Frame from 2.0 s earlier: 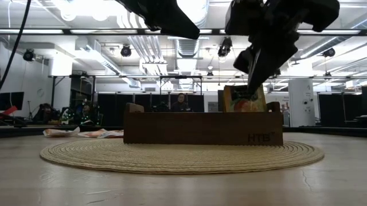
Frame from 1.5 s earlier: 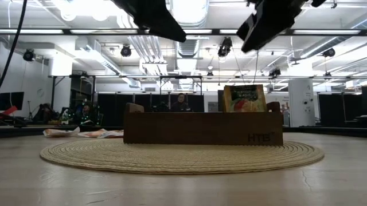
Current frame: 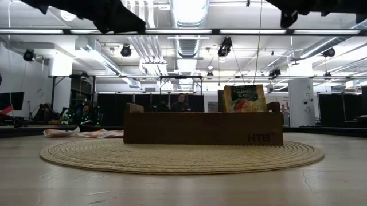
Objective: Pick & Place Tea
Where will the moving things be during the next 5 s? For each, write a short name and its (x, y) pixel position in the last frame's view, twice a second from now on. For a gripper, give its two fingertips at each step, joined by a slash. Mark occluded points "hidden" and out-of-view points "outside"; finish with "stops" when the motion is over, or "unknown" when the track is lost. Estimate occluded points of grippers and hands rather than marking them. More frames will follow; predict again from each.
robot's left gripper: (144, 26)/(145, 22) (134, 28)/(134, 24) (125, 28)/(124, 23) (119, 45)/(118, 41) (113, 63)/(115, 59) (106, 85)/(111, 80) (95, 108)/(102, 105) (100, 121)/(107, 117) (101, 130)/(108, 126) (107, 131)/(114, 127) (109, 133)/(113, 130)
robot's right gripper: outside outside (301, 3)/(301, 3) (293, 51)/(292, 51) stops

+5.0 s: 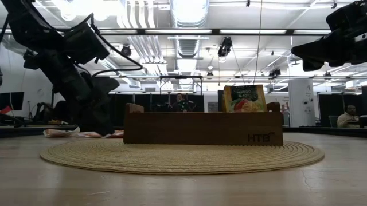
white and orange Tazo tea packet: (118, 134) (130, 120) (143, 92) (153, 66) (157, 64) (161, 80) (158, 99) (160, 103) (158, 115) (158, 120) (158, 120)
robot's left gripper: (109, 133)/(113, 130) (130, 110)/(130, 110) (139, 74)/(139, 74) (145, 44)/(145, 44) (146, 45)/(146, 45) (155, 66)/(155, 66) (155, 77)/(155, 77) (161, 77)/(161, 77) (162, 70)/(162, 74) (142, 54)/(144, 58) (109, 56)/(114, 56)

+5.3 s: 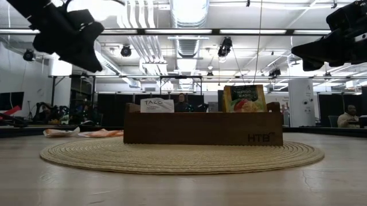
white and orange Tazo tea packet: (61, 133) (61, 133) (61, 133) (61, 133) (60, 133) (63, 132) (84, 124) (114, 94) (134, 61) (151, 78) (153, 105)
robot's left gripper: (95, 68)/(101, 67) (86, 83)/(92, 83) (73, 106)/(79, 107) (65, 122)/(70, 124) (63, 127)/(69, 130) (65, 132)/(66, 132) (89, 119)/(89, 119) (124, 76)/(124, 76) (133, 51)/(133, 51) (149, 68)/(149, 68) (153, 90)/(153, 90)

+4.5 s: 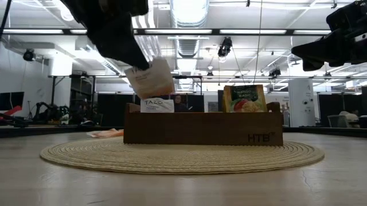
white and orange Tazo tea packet: (158, 120) (158, 120) (164, 122) stops
white and orange Tazo tea packet: (151, 78) (153, 105) (159, 107) (159, 107) (159, 107) (158, 110) (158, 110) (158, 110) (158, 110) (158, 110) (166, 97)
robot's left gripper: (149, 68)/(149, 68) (153, 90)/(153, 90) (156, 90)/(156, 90) (156, 90)/(156, 90) (155, 90)/(156, 90) (156, 82)/(159, 83) (155, 54)/(157, 57) (143, 61)/(147, 61) (146, 84)/(151, 83) (148, 92)/(152, 91) (162, 83)/(162, 83)

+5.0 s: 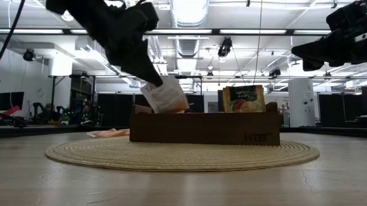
white and orange Tazo tea packet: (166, 122) (167, 121) (168, 121) (174, 119) (182, 117) (182, 117) (182, 117) (182, 117) (182, 117) (176, 118) (167, 119)
white and orange Tazo tea packet: (166, 97) (156, 92) (158, 107) (170, 115) (174, 118) (171, 121) (168, 124) (168, 124) (170, 123) (166, 122) (160, 121)
wooden tea box: (205, 126) (205, 126) (206, 126) (210, 126) (221, 126) (221, 126) (221, 126) (221, 126) (221, 126) (215, 126) (206, 126)
round woven placemat: (182, 153) (182, 153) (183, 153) (188, 152) (201, 151) (201, 151) (201, 151) (201, 151) (201, 151) (200, 150) (198, 149)
yellow Mango Magic tea packet: (245, 109) (245, 109) (245, 109) (249, 109) (257, 108) (257, 108) (257, 108) (257, 108) (257, 108) (252, 109) (243, 111)
robot's left gripper: (162, 83)/(162, 83) (155, 74)/(155, 74) (156, 95)/(156, 95) (177, 97)/(177, 97) (175, 96)/(174, 98) (180, 78)/(180, 83) (180, 80)/(174, 83) (170, 108)/(166, 110) (174, 107)/(171, 110) (168, 117)/(166, 120) (168, 118)/(168, 119)

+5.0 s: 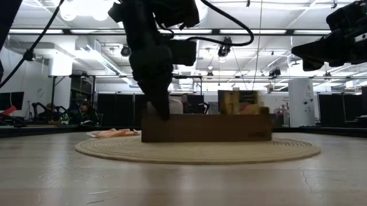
white and orange Tazo tea packet: (167, 119) (159, 118) (151, 118) stops
white and orange Tazo tea packet: (160, 121) (151, 120) (144, 120) (144, 120) (144, 120) (144, 119) (145, 120) (143, 124) stops
wooden tea box: (206, 126) (200, 126) (190, 126) stops
round woven placemat: (198, 149) (185, 152) (171, 152) stops
yellow Mango Magic tea packet: (243, 111) (241, 110) (235, 110) stops
robot's left gripper: (168, 118)/(168, 119) (153, 121)/(153, 121) (145, 117)/(145, 118) (148, 116)/(147, 117) (149, 116)/(148, 116) (152, 115)/(151, 116) (168, 112)/(169, 111) (181, 70)/(184, 69) (153, 49)/(158, 49) (121, 63)/(146, 62) (106, 78)/(132, 82)

